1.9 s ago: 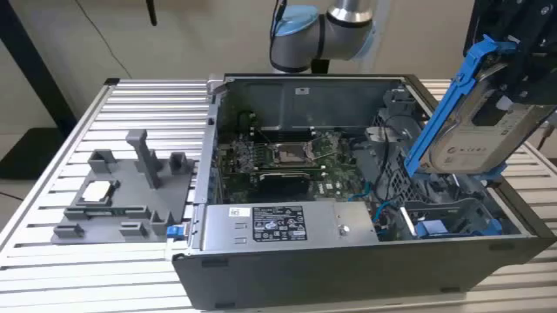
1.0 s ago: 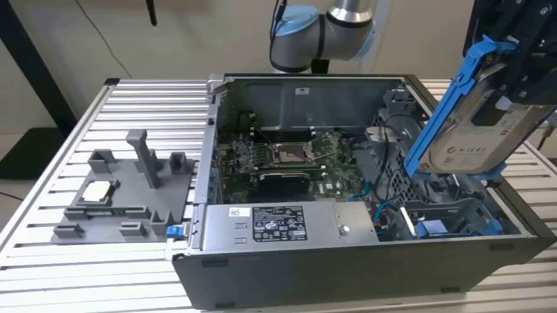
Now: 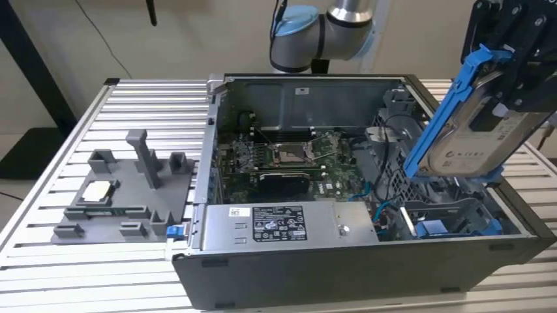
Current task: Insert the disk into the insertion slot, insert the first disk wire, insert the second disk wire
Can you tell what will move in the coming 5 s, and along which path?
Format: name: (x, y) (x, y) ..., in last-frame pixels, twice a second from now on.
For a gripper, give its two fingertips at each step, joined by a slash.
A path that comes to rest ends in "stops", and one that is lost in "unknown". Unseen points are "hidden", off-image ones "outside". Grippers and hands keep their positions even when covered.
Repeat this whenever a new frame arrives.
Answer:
hard disk in blue caddy: (478, 124) (476, 131) (474, 137) (473, 143) (473, 143) (473, 145) (473, 147) (473, 148) (472, 150) stops
gripper: (466, 114)/(479, 127) (464, 120)/(477, 134) (463, 127)/(475, 141) (462, 132)/(474, 146) (462, 132)/(474, 146) (462, 134)/(474, 148) (462, 136)/(474, 150) stops

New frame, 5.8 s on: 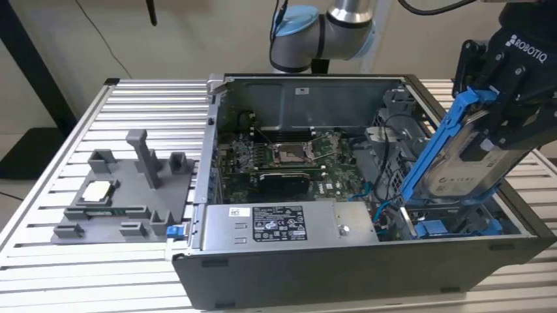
hard disk in blue caddy: (468, 156) (469, 161) (469, 166) (470, 170) (469, 175) (467, 179) (465, 184) (463, 188) (462, 191) (454, 203) (442, 221)
gripper: (457, 144)/(469, 158) (456, 149)/(467, 163) (460, 154)/(471, 168) (462, 158)/(474, 172) (461, 162)/(472, 176) (458, 167)/(469, 181) (455, 172)/(465, 186) (451, 177)/(461, 191) (449, 180)/(459, 194) (449, 180)/(460, 194) (450, 175)/(463, 194)

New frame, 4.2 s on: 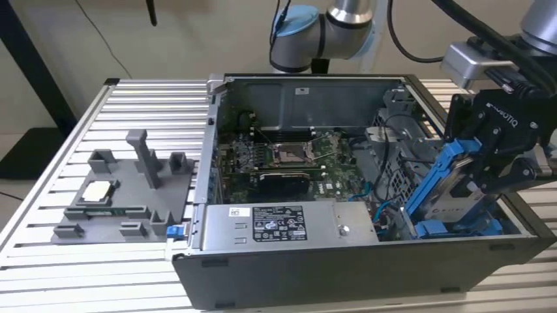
hard disk in blue caddy: (461, 192) (449, 210) (437, 228) (432, 236) stops
gripper: (449, 180)/(459, 194) (448, 177)/(461, 196) (451, 172)/(465, 192) (455, 166)/(470, 185) (458, 162)/(473, 181) (458, 162)/(473, 181) (459, 161)/(474, 180) (461, 159)/(476, 178) (463, 155)/(478, 174) (463, 153)/(478, 172) (457, 147)/(471, 165)

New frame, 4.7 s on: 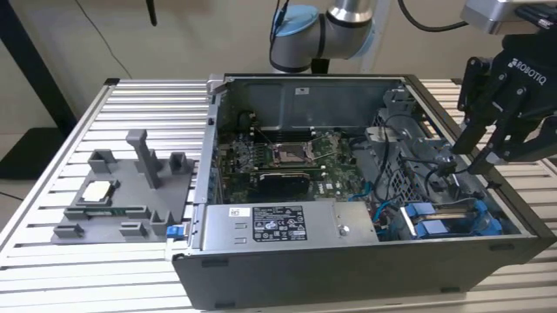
gripper: (461, 151)/(476, 169) (455, 147)/(470, 165) (453, 149)/(467, 167) (452, 153)/(465, 171) (452, 153)/(465, 171) (452, 153)/(465, 171) (452, 153)/(465, 171) (451, 154)/(464, 172) stops

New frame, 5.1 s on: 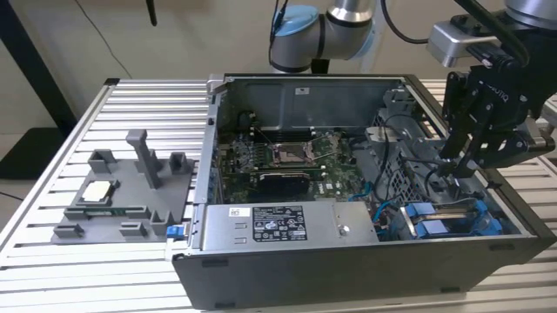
gripper: (449, 157)/(461, 175) (446, 159)/(459, 176) (444, 160)/(456, 178) (441, 161)/(454, 179) (439, 162)/(451, 180) (437, 162)/(449, 179) (439, 165)/(444, 174) (440, 167)/(443, 172) (440, 169)/(443, 174) stops

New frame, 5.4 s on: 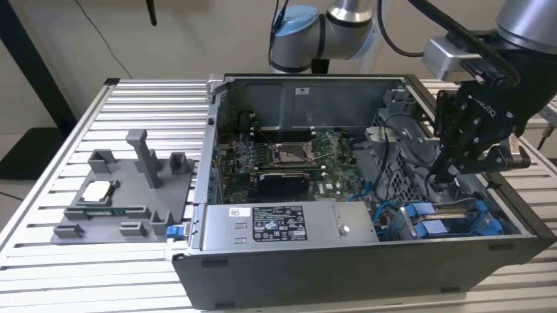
gripper: (439, 174)/(442, 179) (439, 174)/(442, 180) (439, 174)/(442, 180) (439, 174)/(442, 180) (441, 174)/(445, 180) (444, 176)/(447, 181) (447, 179)/(451, 185) (451, 184)/(454, 189) (453, 188)/(457, 193) stops

